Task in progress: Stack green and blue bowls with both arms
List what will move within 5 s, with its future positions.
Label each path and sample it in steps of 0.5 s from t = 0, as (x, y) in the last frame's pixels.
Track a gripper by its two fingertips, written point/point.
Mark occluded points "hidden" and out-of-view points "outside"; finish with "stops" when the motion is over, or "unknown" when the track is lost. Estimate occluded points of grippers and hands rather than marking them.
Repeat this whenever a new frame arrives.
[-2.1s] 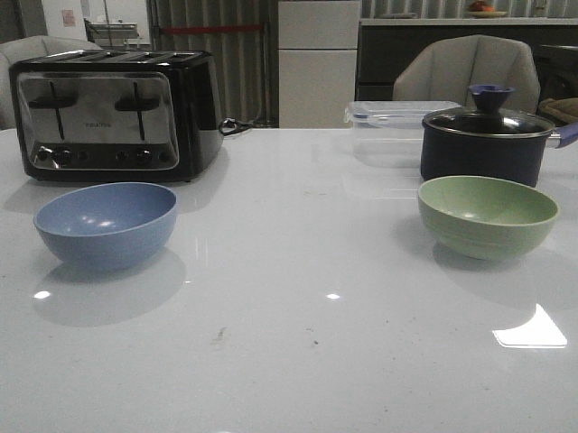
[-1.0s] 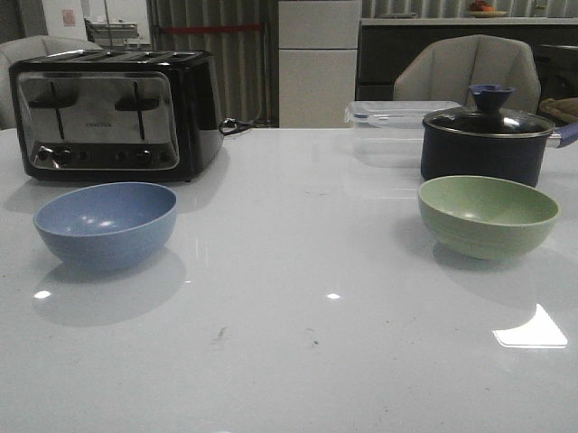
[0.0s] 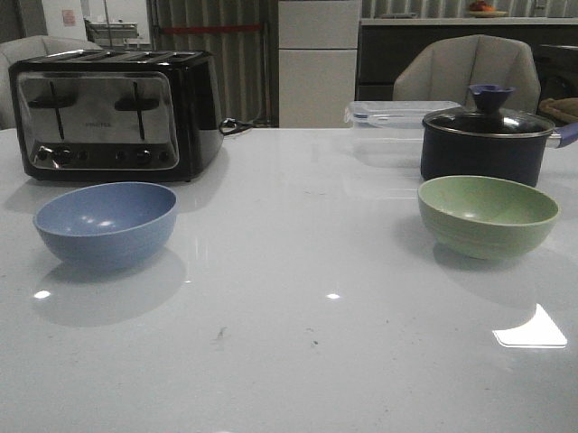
green bowl: (488, 217) (488, 217) (488, 217) (489, 216) (489, 190) (412, 155) (319, 248) (293, 283) stops
right black gripper: outside outside outside (528, 206)/(560, 209) (536, 183)/(564, 183) (460, 143)/(487, 140) (370, 231)/(398, 226) (350, 247)/(381, 241) (408, 155)/(445, 145) (548, 127)/(575, 119) (550, 129)/(576, 121)

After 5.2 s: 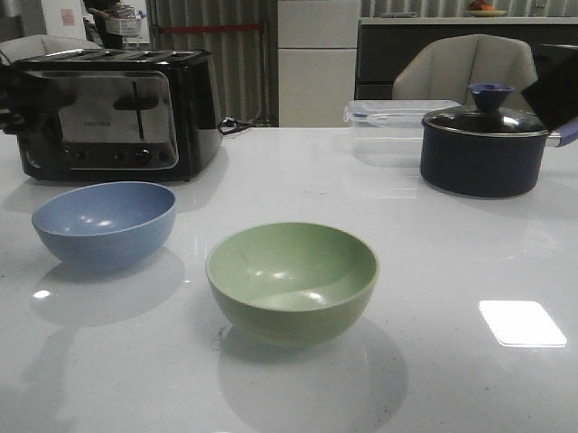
blue bowl: (106, 226) (106, 226) (112, 225) (182, 229) (253, 233) (285, 246) (291, 261) stops
left black gripper: (60, 177)/(5, 171) (96, 227)/(28, 219) (71, 219)/(44, 210) (138, 217)/(112, 207) (208, 215)/(180, 204) (245, 222)/(212, 211) (253, 201)/(213, 194) outside outside outside outside
right black gripper: (551, 130)/(576, 122) (551, 130)/(576, 122) (551, 130)/(576, 122) (551, 130)/(576, 122) (551, 130)/(576, 122) (551, 130)/(576, 122) (551, 130)/(576, 122) (551, 130)/(576, 122) (551, 130)/(576, 122) (558, 139)/(576, 131) (573, 148)/(576, 139)

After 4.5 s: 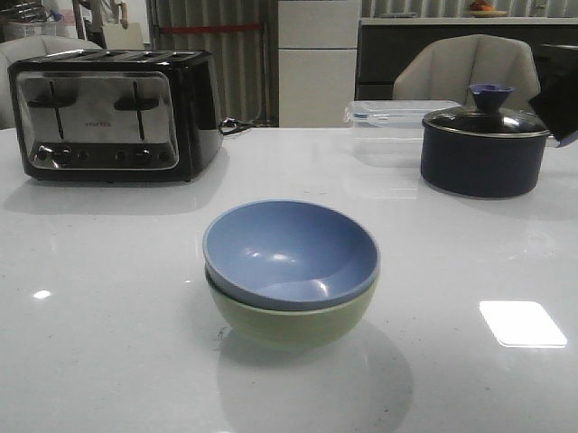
right black gripper: (558, 140)/(576, 132) (574, 149)/(576, 140) (575, 150)/(576, 141) (575, 150)/(576, 141) (575, 151)/(576, 142) (575, 151)/(576, 142) (575, 151)/(576, 142) outside outside outside outside

